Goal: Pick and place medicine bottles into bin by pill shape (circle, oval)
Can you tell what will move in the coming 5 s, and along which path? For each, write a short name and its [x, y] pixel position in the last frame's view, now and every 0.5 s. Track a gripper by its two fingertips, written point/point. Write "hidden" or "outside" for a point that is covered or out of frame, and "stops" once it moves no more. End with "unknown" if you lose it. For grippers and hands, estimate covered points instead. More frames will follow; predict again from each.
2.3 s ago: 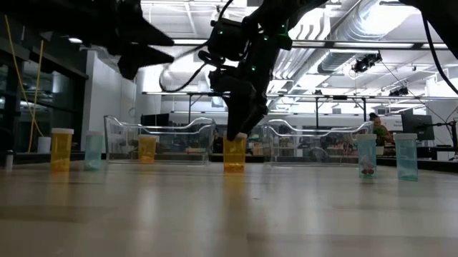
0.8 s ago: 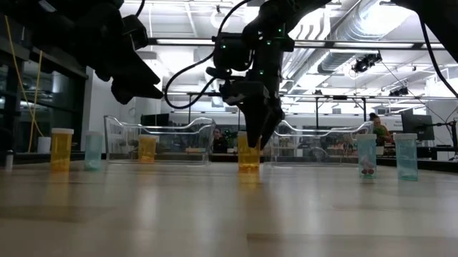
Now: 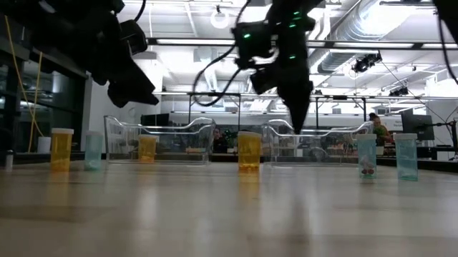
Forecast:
amber pill bottle: [249, 151] [249, 151] [249, 151] [249, 151] [253, 150] [258, 149] [259, 149] [265, 150] [271, 151] [276, 152] [277, 152]
robot's left gripper: [157, 103]/[154, 91] [162, 96]/[158, 83] [164, 94]/[160, 82] [164, 94]/[160, 82] [164, 94]/[160, 82] [166, 91]/[162, 79] [165, 92]/[161, 79] [168, 88]/[164, 75] [168, 87]/[164, 75] [168, 87]/[164, 74] [177, 74]/[174, 60]
robot's right gripper: [299, 132]/[300, 133] [266, 110]/[266, 110] [236, 125]/[236, 125] [237, 129]/[237, 129] [239, 130]/[239, 130] [239, 136]/[239, 136] [237, 133]/[237, 133] [249, 132]/[249, 132] [258, 139]/[258, 139] [257, 128]/[257, 128] [260, 94]/[260, 94]

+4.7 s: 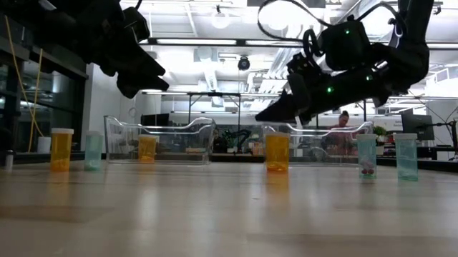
robot's left gripper: [168, 87]/[164, 74] [193, 78]/[192, 67] [271, 108]/[271, 108] [270, 129]/[270, 129] [268, 130]/[268, 130] [268, 131]/[268, 131] [268, 132]/[268, 132] [266, 135]/[266, 135] [272, 136]/[272, 136] [283, 124]/[283, 124] [286, 111]/[286, 111]
robot's right gripper: [255, 117]/[255, 117] [284, 111]/[284, 111] [312, 147]/[312, 147] [301, 156]/[301, 156] [293, 149]/[293, 149] [297, 142]/[297, 142] [279, 130]/[279, 130] [277, 136]/[277, 136] stops

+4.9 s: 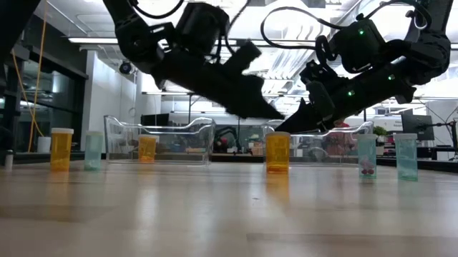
amber pill bottle: [278, 152] [278, 152] [278, 152] [277, 153] [276, 153] [276, 153] [276, 153] [276, 153] [261, 135] [245, 117] [218, 79]
robot's left gripper: [285, 116]/[285, 116] [285, 125]/[285, 125] [288, 134]/[288, 134] [286, 132]/[286, 132] [231, 75]/[231, 75] [192, 54]/[192, 54] [262, 98]/[269, 96] [280, 135]/[293, 136] [278, 142]/[289, 142] [280, 141]/[287, 140] [223, 68]/[224, 62]
robot's right gripper: [278, 137]/[278, 137] [278, 137]/[278, 137] [277, 137]/[277, 137] [275, 133]/[275, 133] [272, 103]/[272, 103] [284, 88]/[286, 90] [284, 56]/[289, 63] [284, 57]/[288, 64] stops

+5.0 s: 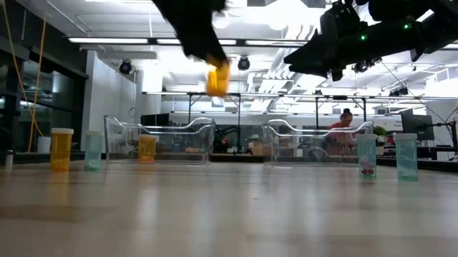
amber pill bottle: [218, 79] [197, 109] [180, 136] [179, 144] [179, 149] stops
teal bottle with red pills: [366, 156] [366, 156] [366, 156] [366, 156] [366, 156] [366, 156] [366, 156] [366, 156] [366, 156] [366, 156] [347, 144]
robot's left gripper: [223, 68]/[224, 62] [180, 73]/[188, 71] [178, 130]/[187, 130] [176, 136]/[186, 138] [175, 118]/[187, 117] [170, 37]/[169, 17] [152, 26]/[146, 2] stops
robot's right gripper: [284, 60]/[289, 67] [284, 60]/[289, 67] [284, 62]/[289, 69] [284, 62]/[289, 69] [284, 62]/[289, 69] [284, 61]/[288, 68] [283, 55]/[284, 66] [360, 90]/[356, 98] [362, 128]/[359, 128] [367, 151]/[363, 148] [361, 147]/[358, 145]

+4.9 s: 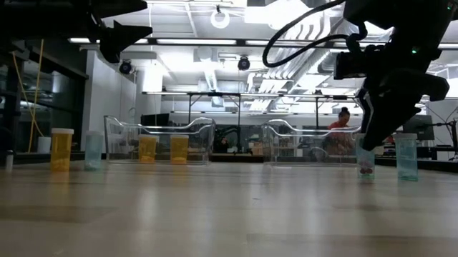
teal bottle with red pills: [365, 156] [276, 96] [233, 60] [227, 64] [226, 61] [228, 62] [213, 63] [178, 85] [160, 136] [157, 147] [155, 156]
robot's left gripper: [152, 28]/[147, 5] [159, 49]/[159, 30] [197, 68]/[200, 57] [229, 77]/[230, 66] [232, 73]/[233, 65] [233, 69]/[233, 65] [216, 76]/[218, 74] [174, 95]/[177, 95] [156, 137]/[159, 139] [153, 140]/[158, 143] [174, 103]/[182, 100]
robot's right gripper: [364, 150]/[362, 148] [279, 87]/[278, 90] [241, 51]/[241, 55] [234, 52]/[233, 56] [233, 50]/[233, 54] [233, 50]/[233, 55] [242, 25]/[244, 35] [250, 47]/[253, 52] [247, 62]/[252, 67] stops

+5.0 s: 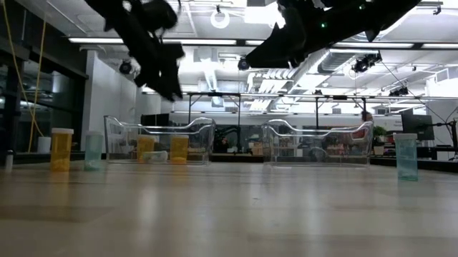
teal pill bottle: [406, 157] [406, 157] [406, 157] [406, 157] [406, 157] [406, 157] [405, 156] [401, 153] [397, 150] [307, 101] [232, 44]
robot's left gripper: [174, 103]/[182, 100] [167, 52]/[166, 38] [164, 43]/[160, 30] stops
robot's right gripper: [246, 58]/[250, 64] [244, 47]/[246, 55] [249, 48]/[253, 56] [336, 89]/[341, 92] [398, 112]/[404, 115] [394, 122]/[405, 123] [391, 139]/[403, 134] [398, 150]/[410, 143] [402, 148]/[406, 144] [307, 99]/[309, 100] [230, 17]/[231, 22]

